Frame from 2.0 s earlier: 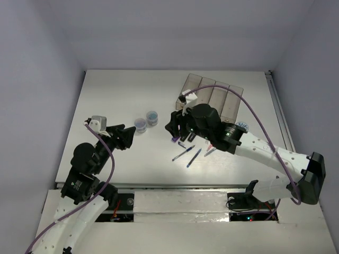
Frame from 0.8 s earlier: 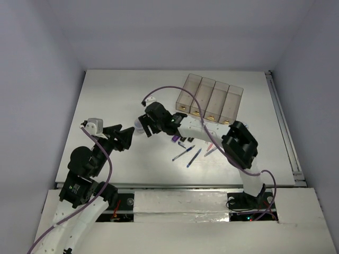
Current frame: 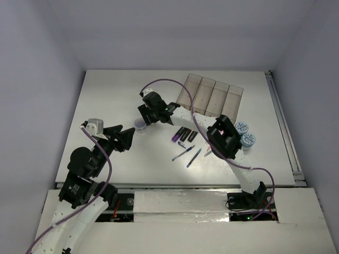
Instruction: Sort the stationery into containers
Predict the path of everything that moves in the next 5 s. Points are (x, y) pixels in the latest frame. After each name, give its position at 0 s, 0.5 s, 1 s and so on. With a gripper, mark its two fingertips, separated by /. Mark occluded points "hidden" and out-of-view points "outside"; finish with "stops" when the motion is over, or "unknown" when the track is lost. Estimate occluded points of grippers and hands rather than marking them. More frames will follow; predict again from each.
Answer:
clear jar of blue clips: hidden (152, 117) hidden hidden (191, 91) (191, 91) (191, 91) (191, 91) (191, 91) (191, 91) hidden
right gripper: (142, 115)/(149, 125) (151, 104)/(159, 111) (177, 82)/(186, 83) (186, 84)/(196, 85) (187, 88)/(197, 89) (179, 95)/(188, 98) (146, 117)/(154, 125) (133, 123)/(141, 133) (144, 114)/(152, 123) (177, 92)/(187, 93) (179, 102)/(190, 102)

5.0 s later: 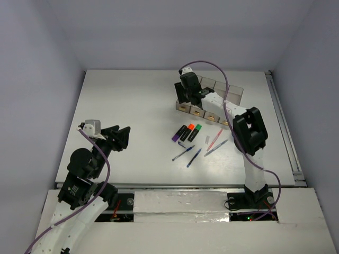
green-capped highlighter: (194, 133) (194, 133) (194, 133) (194, 133) (196, 133) (197, 132) (194, 101) (201, 102) hidden (203, 101) (203, 101)
right gripper: (180, 102)/(190, 102) (179, 105)/(190, 104) (199, 124)/(206, 125) (193, 131)/(201, 133) (192, 133)/(200, 135) (192, 131)/(200, 133) (191, 101)/(198, 103) (195, 94)/(205, 96) (190, 118)/(198, 120) (182, 132)/(191, 134) (184, 133)/(192, 134)

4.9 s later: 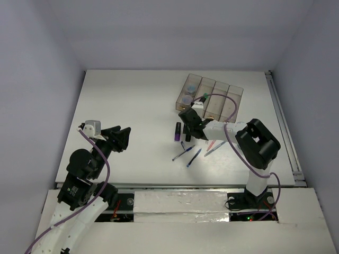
orange-capped highlighter: (189, 132) (191, 125) (199, 103) stops
purple-capped highlighter: (177, 132) (177, 132) (177, 132) (177, 132) (177, 132) (177, 130) (192, 106) (214, 91) (217, 97) (218, 103) (218, 105)
right gripper: (184, 133)/(192, 134) (187, 125)/(194, 127) (196, 103)/(203, 105) (197, 101)/(205, 104) (174, 128)/(184, 129) (171, 132)/(180, 132) (189, 108)/(196, 110) (211, 93)/(218, 96) (213, 96)/(220, 98) (213, 98)/(221, 101) (213, 102)/(222, 104)

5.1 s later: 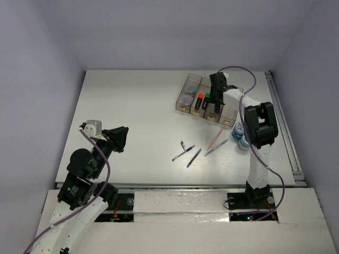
purple-capped highlighter: (218, 105) (218, 105) (216, 104) (216, 105) (216, 105) (222, 96) (224, 98) (223, 97) (223, 97) (222, 97) hidden
right gripper: (213, 103)/(222, 104) (212, 103)/(224, 104) (211, 102)/(224, 103) (211, 103)/(224, 104) (212, 104)/(224, 105) (215, 96)/(226, 99) (211, 93)/(227, 99) (212, 98)/(225, 100) (212, 99)/(225, 101) (214, 101)/(226, 101) (215, 102)/(226, 103)

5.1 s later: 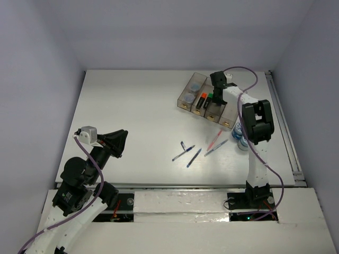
blue tub with patterned lid: (240, 130) (240, 130) (240, 130) (240, 130) (240, 130) (240, 130) (240, 122) (241, 108) (227, 96) (222, 95) (222, 95)
right gripper: (215, 103)/(226, 104) (217, 99)/(226, 102) (212, 96)/(221, 99) (206, 94)/(216, 98) (229, 111)/(239, 117) (231, 124)/(247, 131) (231, 119)/(247, 125) (234, 108)/(247, 112) (222, 95)/(234, 99) (216, 91)/(230, 95) (222, 102)/(238, 107)

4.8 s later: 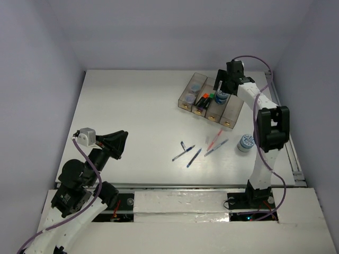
blue tub with patterned lid: (246, 143) (246, 143) (246, 143) (243, 134) (224, 112) (218, 104) (217, 106) stops
left gripper: (123, 130)/(128, 132) (120, 132)/(125, 134) (118, 134)/(123, 137) (120, 134)/(125, 136) (131, 131)/(135, 133) (140, 132)/(143, 133) (149, 136)/(152, 138) (155, 139)/(158, 141) (169, 150)/(172, 150) (180, 160)/(184, 157) (182, 162)/(187, 159)
right gripper: (214, 89)/(231, 94) (238, 126)/(253, 133) (235, 135)/(261, 150) (234, 129)/(252, 140) (218, 109)/(232, 114) (211, 101)/(225, 105) (210, 101)/(226, 106) (210, 111)/(223, 114) (210, 127)/(219, 132) (210, 137)/(217, 145) (211, 139)/(218, 147)

